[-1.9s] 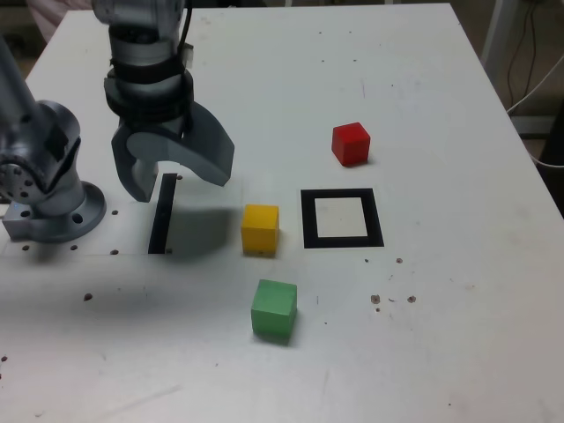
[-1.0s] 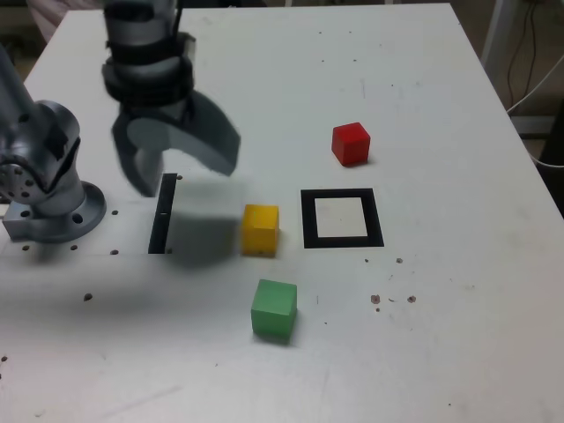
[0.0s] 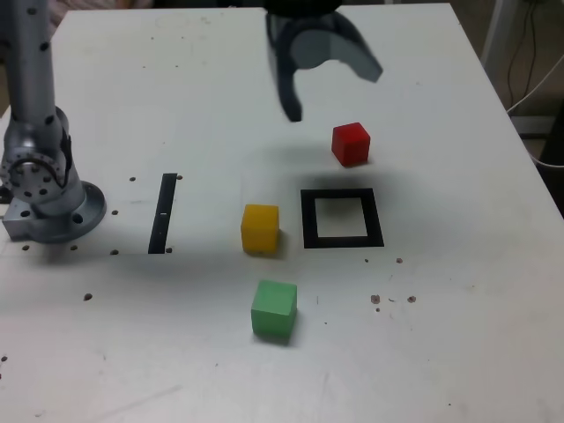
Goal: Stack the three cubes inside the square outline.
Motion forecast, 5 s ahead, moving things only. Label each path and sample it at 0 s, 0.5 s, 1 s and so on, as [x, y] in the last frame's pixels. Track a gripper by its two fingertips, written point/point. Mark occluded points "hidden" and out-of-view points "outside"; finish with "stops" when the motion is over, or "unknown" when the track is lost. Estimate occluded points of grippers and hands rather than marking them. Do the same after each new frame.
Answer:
red cube: [351, 145] [351, 145] [351, 145] [351, 145] [351, 145] [349, 145] [345, 146] [336, 154] [331, 176] [339, 205] [340, 206]
gripper: [374, 103]/[298, 111] [379, 105]/[313, 113] [376, 132]/[318, 137] [378, 143]/[326, 149] [377, 150]/[331, 155] [366, 164]/[331, 167] [358, 157]/[333, 160] [353, 165]/[324, 165] [345, 196]/[314, 194] [358, 231]/[327, 229] [356, 225]/[322, 223]

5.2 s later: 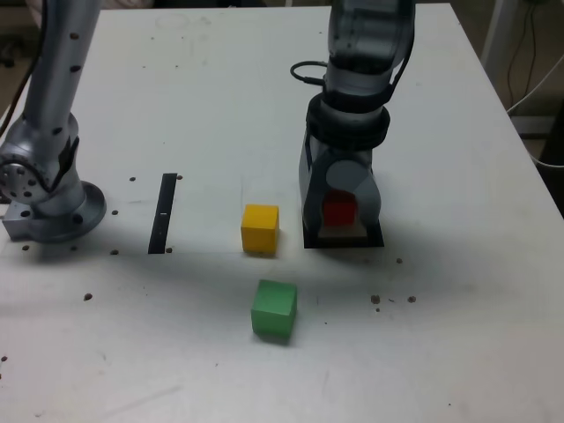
gripper: [363, 225]/[322, 223] [394, 223]/[320, 219] [391, 200]/[315, 200] [331, 179]/[250, 169] [291, 210]/[209, 189] [295, 225]/[217, 205] [297, 237]/[221, 215] [296, 238]/[220, 216] [298, 249]/[225, 226] [292, 250]/[227, 228] [268, 247]/[224, 232]

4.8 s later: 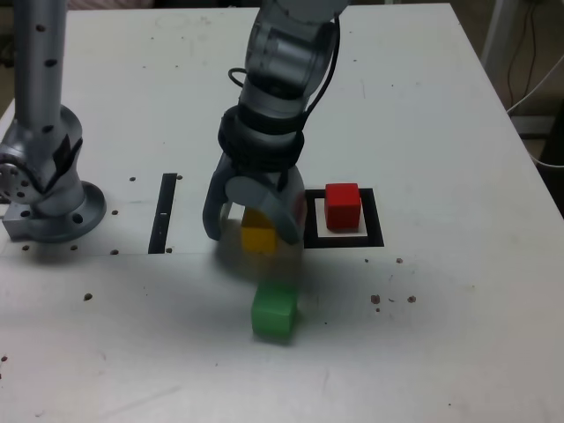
yellow cube: [260, 228] [256, 227] [264, 214] [295, 178] [321, 160] [338, 174] [344, 180] stops
gripper: [279, 249]/[226, 231] [272, 250]/[240, 240] [252, 229]/[239, 226] [284, 180]/[269, 177] [321, 176]/[307, 174] [339, 191]/[323, 189] [363, 201]/[328, 196] [397, 203]/[321, 191] [379, 185]/[295, 174] [319, 248]/[229, 225] [306, 295]/[215, 275]

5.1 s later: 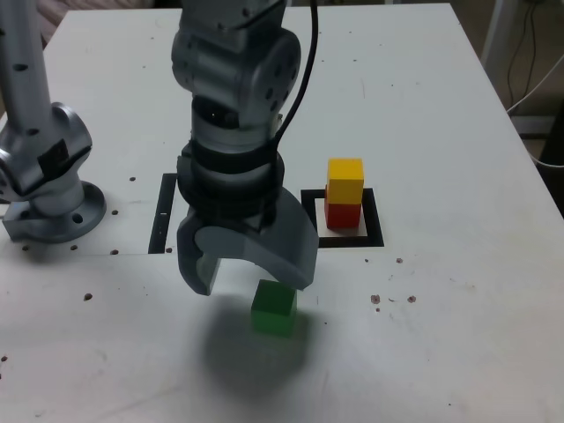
green cube: [274, 308] [274, 308] [274, 308] [274, 308] [274, 308] [267, 307] [275, 275] [305, 207] [337, 125] [343, 131] [348, 145]
gripper: [305, 295]/[215, 275] [319, 338]/[233, 318] [319, 344]/[241, 324] [322, 330]/[250, 312] [299, 326]/[250, 314] [268, 312]/[254, 309] [264, 290]/[254, 288] [302, 217]/[292, 215] [335, 136]/[326, 135] [340, 142]/[330, 141] [344, 155]/[334, 154]

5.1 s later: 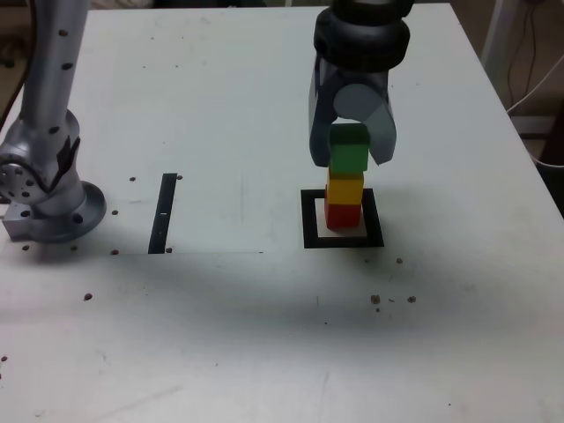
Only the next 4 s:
gripper: [346, 157]/[335, 156] [348, 159]/[330, 157] [355, 166]/[329, 163] [398, 169]/[324, 160] [405, 169]/[324, 159] [396, 153]/[312, 146] [317, 135]/[231, 128] [217, 179]/[138, 167] [181, 205]/[102, 183]

